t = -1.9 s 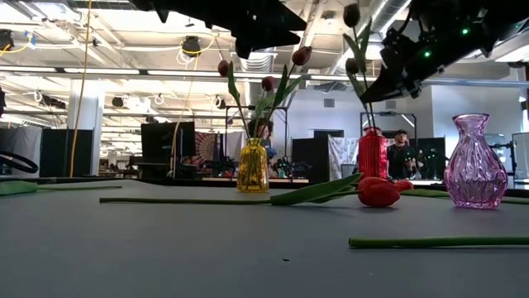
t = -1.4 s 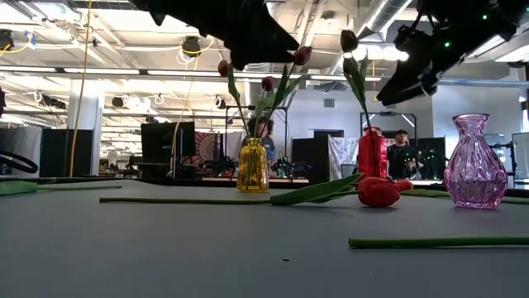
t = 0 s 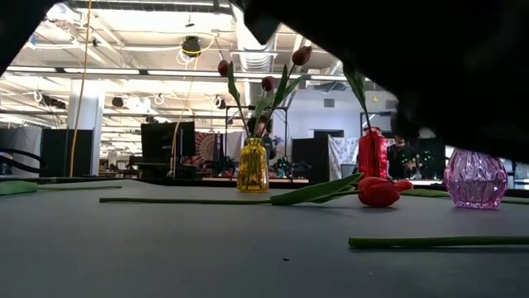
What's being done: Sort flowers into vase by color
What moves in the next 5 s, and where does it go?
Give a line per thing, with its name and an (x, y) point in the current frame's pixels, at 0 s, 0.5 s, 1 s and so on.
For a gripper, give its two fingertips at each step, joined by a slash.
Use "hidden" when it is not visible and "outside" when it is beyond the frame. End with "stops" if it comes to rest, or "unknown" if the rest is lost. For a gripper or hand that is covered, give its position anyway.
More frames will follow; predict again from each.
dark purple tulip: (496, 242) (496, 242) (488, 233) (469, 149) hidden hidden hidden hidden hidden hidden hidden
robot's left gripper: outside outside outside (447, 126)/(447, 126) (417, 19)/(417, 19) outside outside outside outside outside outside
robot's right gripper: outside outside outside outside outside/(500, 7) outside/(482, 6) outside outside outside outside outside

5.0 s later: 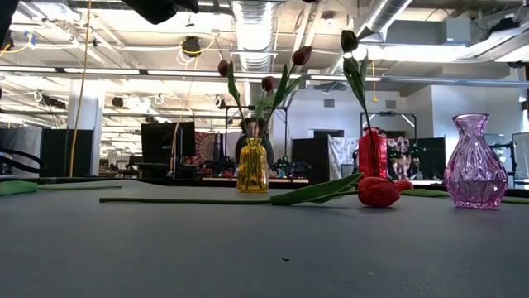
dark purple tulip: hidden hidden (393, 23) (392, 31) (391, 40) (384, 48) (381, 52) (377, 67) (377, 88) (375, 99) (379, 99)
robot's left gripper: outside outside (317, 45)/(331, 37) (294, 81)/(306, 79) (275, 83)/(283, 83) (277, 81)/(286, 81) (277, 81)/(286, 81) (275, 87)/(283, 86) (276, 93)/(284, 91) stops
robot's right gripper: outside outside (397, 3)/(397, 3) (391, 33)/(391, 33) (389, 47)/(389, 47) (381, 59)/(381, 59) (379, 63)/(379, 64) (374, 81)/(374, 82) (374, 94)/(376, 96) (397, 94)/(407, 101) (442, 140)/(454, 144)

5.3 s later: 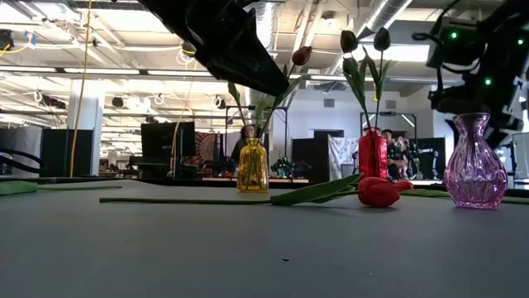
red tulip: (459, 195) (459, 195) (454, 179) (448, 163) (443, 147) (443, 88) (435, 23) (468, 12) (464, 17) (450, 26) (446, 38)
robot's left gripper: (280, 91)/(286, 86) (286, 84)/(293, 77) (286, 85)/(293, 78) (285, 86)/(292, 80) (282, 89)/(289, 84) (283, 92)/(290, 88) (284, 93)/(291, 89) (288, 91)/(296, 85) (293, 85)/(301, 78) stops
robot's right gripper: (454, 166)/(468, 168) (452, 189)/(470, 190) (461, 206)/(466, 205) (451, 186)/(451, 186) (434, 143)/(435, 143) (434, 85)/(434, 85) (431, 21)/(431, 21) outside outside outside (440, 16)/(439, 16)

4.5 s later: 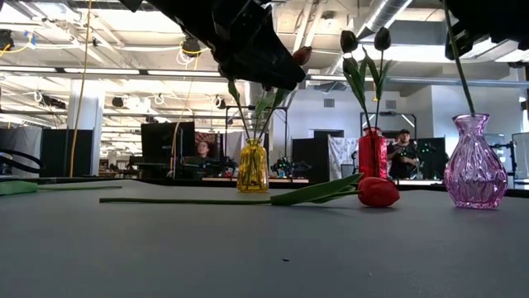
red tulip: (450, 26) (446, 38) (441, 60) (440, 66) stops
red tulip: (269, 198) (269, 198) (269, 198) (269, 198) (269, 198) (269, 198) (294, 134) (297, 83) (307, 24) (309, 12) (316, 13)
robot's left gripper: (295, 85)/(302, 78) (295, 85)/(302, 78) (295, 85)/(303, 77) (297, 98)/(300, 85) (264, 190)/(265, 195) (261, 205)/(261, 207) (290, 147)/(290, 147) (303, 76)/(303, 76) outside outside outside
robot's right gripper: outside (440, 16)/(439, 16) (444, 16)/(435, 24) (462, 2)/(440, 25) outside/(458, 6) outside/(461, 6) outside outside outside outside outside

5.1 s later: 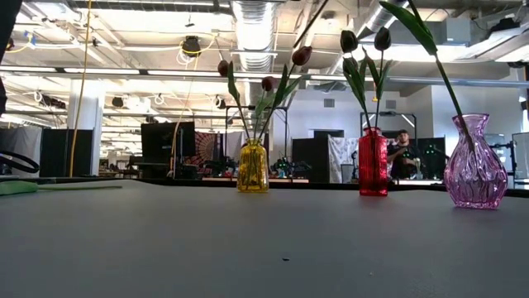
red tulip: (317, 13) (319, 13) (319, 13) (366, 16) (412, 19) (451, 24) (456, 39) (460, 55) (461, 61) (442, 73) (442, 73)
robot's left gripper: outside outside outside outside (297, 3)/outside (237, 29)/(242, 25) (217, 41)/(221, 36) (217, 41)/(222, 36) (218, 42)/(222, 36) (170, 96)/(172, 91) (65, 166)/(75, 167)
robot's right gripper: outside outside outside outside outside outside (434, 2)/(432, 4) (443, 24)/(440, 28) (461, 19)/(444, 40) outside/(468, 27) outside/(468, 25)

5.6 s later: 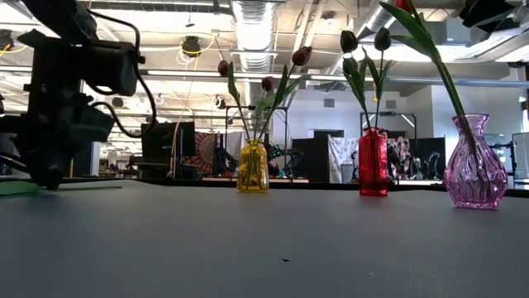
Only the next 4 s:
red tulip: (33, 188) (35, 190) (98, 160) (184, 81) (176, 18) hidden hidden hidden hidden
robot's left gripper: (37, 185)/(48, 188) (31, 196)/(35, 197) (139, 165)/(139, 165) (218, 68)/(218, 68) outside outside outside outside outside
robot's right gripper: outside/(468, 24) outside/(471, 23) (516, 7)/(483, 41) outside/(510, 27) outside outside outside outside outside

